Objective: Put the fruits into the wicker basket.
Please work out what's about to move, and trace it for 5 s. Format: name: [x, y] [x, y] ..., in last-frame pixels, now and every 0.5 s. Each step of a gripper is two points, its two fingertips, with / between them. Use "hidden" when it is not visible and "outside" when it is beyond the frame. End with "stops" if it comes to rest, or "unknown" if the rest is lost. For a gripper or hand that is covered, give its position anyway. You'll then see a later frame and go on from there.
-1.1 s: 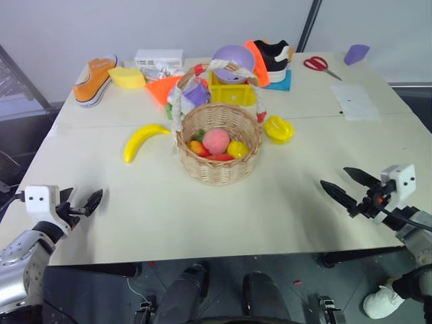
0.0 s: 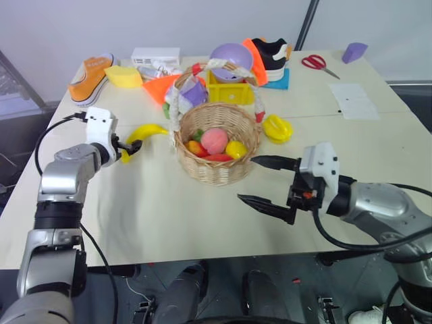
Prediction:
yellow banana: [142, 138] [157, 136] [174, 133] [210, 127] [215, 137] [217, 140] stops
yellow starfruit: [278, 129] [278, 129] [278, 129] [277, 129] [274, 128] [270, 127] [272, 119] [278, 137] [265, 144] [241, 130] [227, 128]
left gripper: [142, 141]/[122, 136] [154, 144]/[138, 137] [167, 144]/[155, 134] [201, 141]/[189, 127] [204, 153]/[191, 128] [211, 161]/[196, 130] [216, 162]/[200, 131] [210, 160]/[194, 131] [197, 160]/[180, 134] [184, 161]/[165, 138] [192, 159]/[174, 136]
right gripper: [237, 195]/[250, 159] [242, 186]/[257, 153] [253, 177]/[270, 147] [263, 165]/[281, 139] [272, 145]/[292, 133] [268, 134]/[288, 126] [269, 129]/[283, 122] [281, 151]/[291, 143] [271, 162]/[281, 149] [244, 151]/[257, 134] [228, 153]/[244, 131]

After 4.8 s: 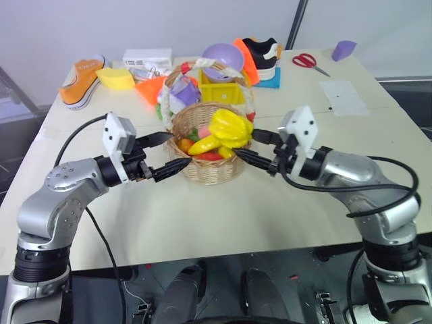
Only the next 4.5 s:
yellow banana: [214, 141] [214, 141] [214, 141] [214, 141] [215, 141] [215, 140] [214, 140] [215, 134] [311, 112] [355, 127]
yellow starfruit: [231, 128] [221, 127] [212, 133] [207, 138] [208, 128] [199, 127] [195, 128] [198, 118] [303, 92] [350, 107]
wicker basket: [211, 132] [211, 132] [211, 132] [211, 132] [211, 132] [211, 132] [209, 132] [211, 124] [313, 99] [357, 115]
left gripper: [192, 159]/[173, 135] [193, 160]/[174, 136] [197, 158]/[179, 133] [221, 157]/[206, 131] [230, 165]/[215, 141] [208, 154]/[191, 130] [193, 154]/[175, 131] [185, 166]/[167, 142] [192, 165]/[176, 141] [204, 163]/[188, 138]
right gripper: [232, 149]/[248, 133] [221, 158]/[237, 129] [213, 168]/[228, 131] [210, 172]/[223, 135] [209, 173]/[219, 136] [216, 168]/[228, 133] [236, 140]/[256, 118] [244, 116]/[255, 111] [353, 95]/[362, 93] [386, 114]/[395, 113]

